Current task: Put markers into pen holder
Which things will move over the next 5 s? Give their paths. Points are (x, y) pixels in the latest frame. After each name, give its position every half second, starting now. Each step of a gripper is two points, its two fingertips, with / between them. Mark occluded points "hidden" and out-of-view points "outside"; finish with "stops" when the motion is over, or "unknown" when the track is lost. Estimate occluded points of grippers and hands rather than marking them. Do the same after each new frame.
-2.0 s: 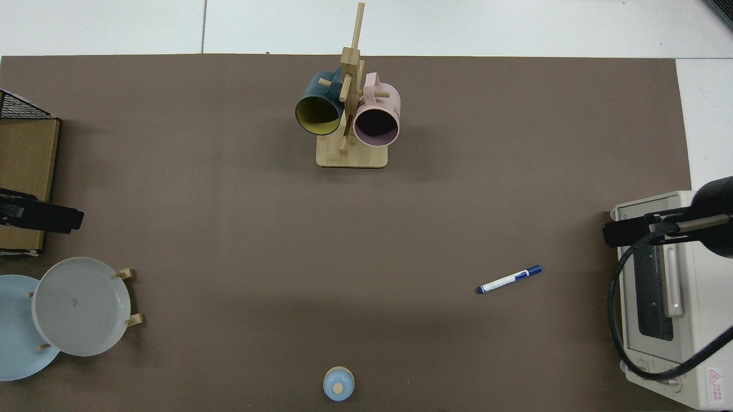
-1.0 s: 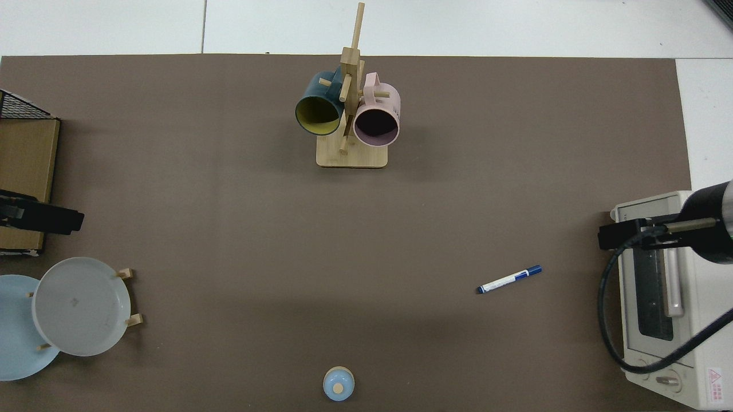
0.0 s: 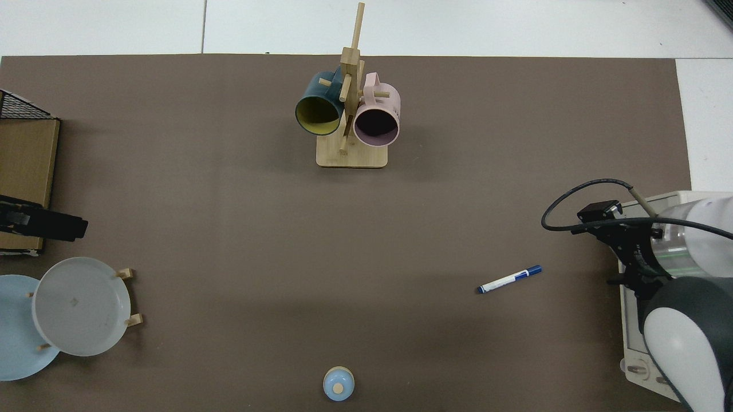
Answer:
blue and white marker: (510, 279) (510, 279) (510, 279) (510, 279) (510, 279) (510, 279) (510, 279) (510, 278) (509, 276) (514, 271) (508, 259)
robot's right gripper: (611, 277)/(577, 231) (585, 279)/(564, 234) (572, 288)/(554, 246) (557, 288)/(541, 248) (528, 293)/(510, 255) (523, 296)/(506, 260) (516, 290)/(503, 264) (511, 281)/(506, 269) (510, 279)/(507, 270) (512, 276)/(508, 267) (514, 263)/(510, 254)

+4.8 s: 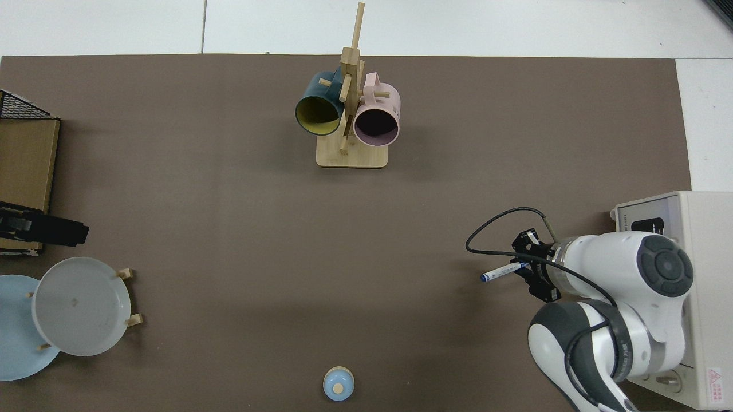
blue and white marker: (519, 265) (497, 251) (473, 237) (443, 225) (407, 220) (403, 214) (406, 211) (405, 211) (393, 219) (369, 236) (357, 233)
robot's left gripper: (80, 235)/(12, 221) (82, 235)/(15, 221) (102, 230)/(32, 226) (160, 219)/(95, 249) (188, 221)/(127, 260) (197, 218)/(139, 258) (206, 216)/(144, 246) (238, 213)/(173, 224) (249, 229)/(195, 198) (272, 229)/(235, 180) (314, 254)/(283, 204)
robot's right gripper: (516, 270)/(513, 260) (514, 251)/(509, 240) (466, 243)/(461, 231) (452, 229)/(448, 217) (410, 226)/(407, 213) (407, 220)/(404, 207) (409, 217)/(407, 205) (411, 216)/(408, 203) (400, 221)/(397, 209) (378, 237)/(372, 225) (367, 235)/(361, 223)

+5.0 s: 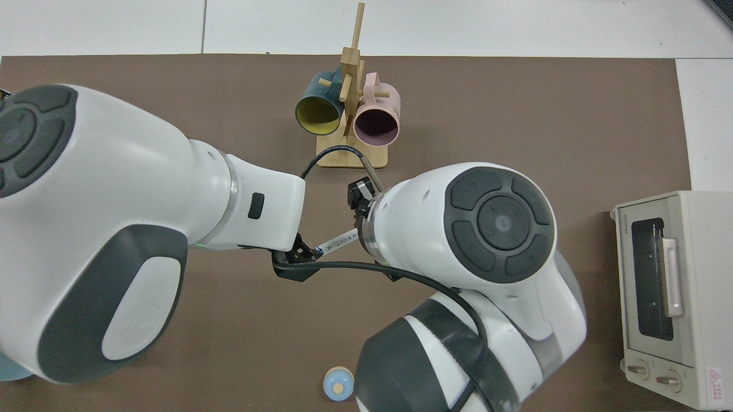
blue and white marker: (357, 233) (349, 229) (342, 224) (340, 223) hidden (337, 224) (340, 226) (343, 229) (341, 230) (325, 228) (298, 224)
robot's left gripper: (311, 254)/(281, 203) (337, 260)/(310, 217) (348, 259)/(324, 222) (347, 252)/(325, 222) (344, 243)/(329, 223) (337, 235)/(331, 227) (337, 235)/(331, 227) (341, 239)/(335, 231) (339, 239)/(333, 231) (322, 237)/(315, 229) (294, 232)/(287, 225)
robot's right gripper: (367, 236)/(362, 223) (361, 227)/(355, 215) (356, 221)/(351, 208) (354, 222)/(348, 210) (349, 227)/(342, 215) (350, 229)/(343, 217) (350, 229)/(343, 217) (357, 238)/(337, 206) (364, 247)/(333, 195) (388, 245)/(352, 197) (518, 225)/(465, 191)

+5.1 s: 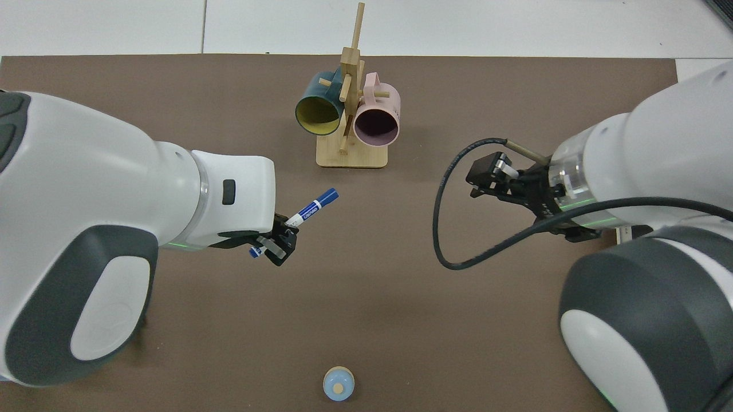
blue and white marker: (294, 223) (246, 221) (145, 213) (2, 184) hidden hidden hidden hidden hidden hidden hidden
robot's left gripper: (291, 232)/(284, 224) (244, 230)/(236, 223) (141, 224)/(131, 217) outside outside outside outside outside outside outside outside
robot's right gripper: (535, 224)/(480, 193) (611, 211)/(546, 207) (641, 214)/(579, 222) (637, 221)/(576, 229) (637, 231)/(576, 239) (638, 230)/(576, 239) (640, 225)/(579, 232) stops

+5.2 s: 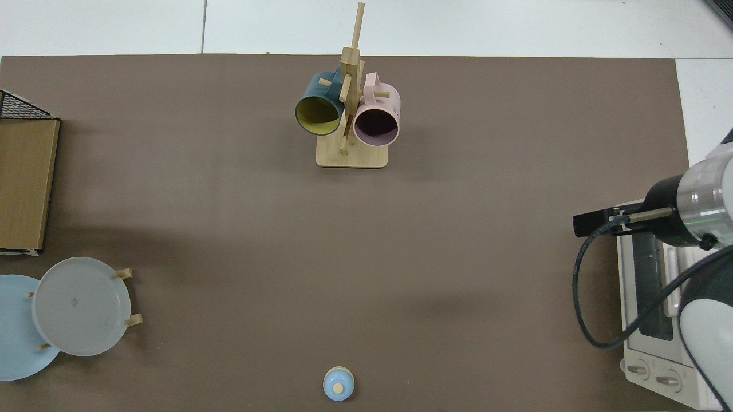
robot's left gripper: outside outside outside outside outside outside outside (57, 188)/(2, 144) (136, 195)/(74, 170) (162, 211)/(93, 196) (163, 210)/(93, 198)
robot's right gripper: (639, 221)/(578, 228) (639, 221)/(578, 228) (639, 221)/(578, 228) (638, 221)/(578, 228) (638, 221)/(578, 228) (638, 221)/(577, 228) (639, 216)/(578, 223) (642, 194)/(579, 203) (641, 175)/(580, 187) (636, 153)/(575, 166) (641, 153)/(580, 165)

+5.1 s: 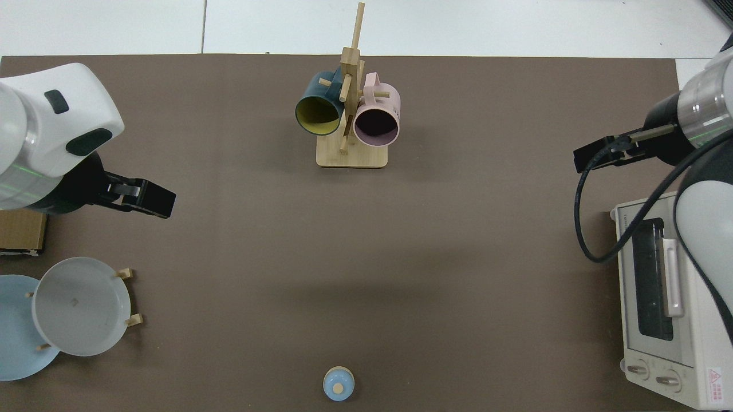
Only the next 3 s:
robot's left gripper: (163, 210)/(93, 198) (161, 211)/(91, 200) (151, 207)/(81, 199) (118, 205)/(48, 197) (92, 215)/(24, 202) (88, 223)/(20, 210) (91, 223)/(23, 210)

